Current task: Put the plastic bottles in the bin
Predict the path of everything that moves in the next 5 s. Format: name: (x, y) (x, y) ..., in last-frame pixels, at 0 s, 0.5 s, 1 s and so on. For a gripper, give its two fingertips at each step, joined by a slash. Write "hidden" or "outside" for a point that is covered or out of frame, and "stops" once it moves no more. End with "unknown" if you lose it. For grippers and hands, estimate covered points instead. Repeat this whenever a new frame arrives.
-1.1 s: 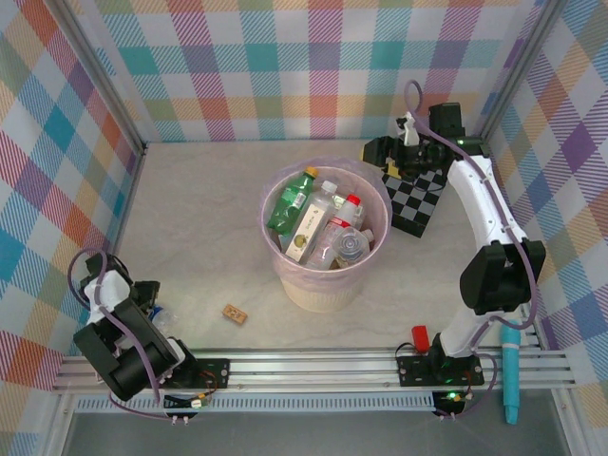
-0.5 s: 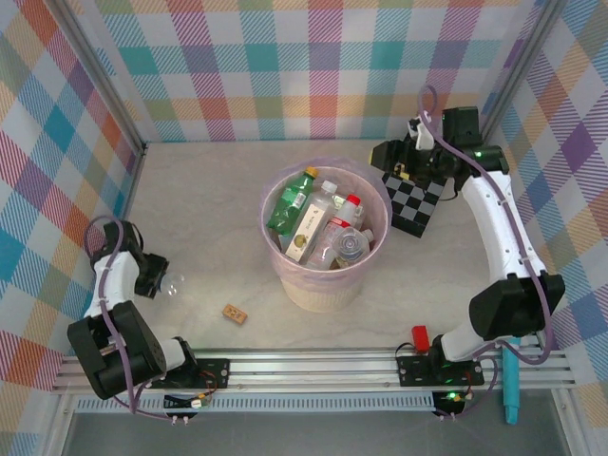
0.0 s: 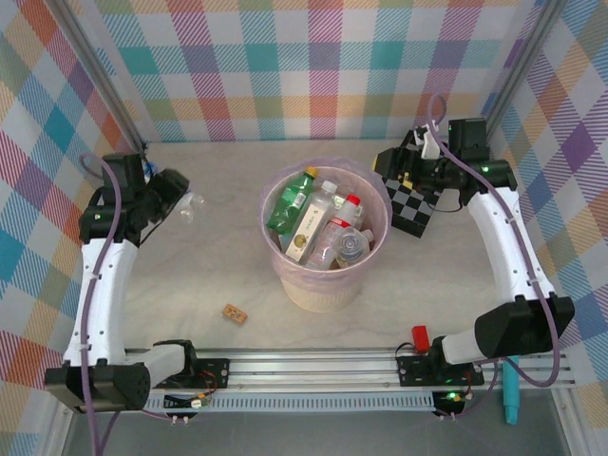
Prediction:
clear Pepsi bottle with blue cap: (173, 191) (236, 199) (299, 206) (362, 214) (362, 218) (359, 221) (361, 218) stops
robot's left gripper: (172, 197)/(182, 183) (310, 136)/(324, 130) (366, 173)/(382, 174) (352, 173)/(382, 176) (252, 173)/(277, 166) (254, 204)/(276, 196) (247, 182)/(275, 173) (178, 177)/(215, 163) (159, 229)/(193, 215) (167, 239)/(199, 228) (174, 231)/(205, 221)
robot's right gripper: (375, 167)/(398, 178) (376, 164)/(398, 176) (381, 157)/(403, 169) (378, 148)/(399, 157) (346, 181)/(360, 182) (339, 189)/(348, 188) (335, 173)/(354, 171) (394, 154)/(426, 162) (414, 213)/(446, 224) (415, 220)/(447, 228) (409, 218)/(440, 222)

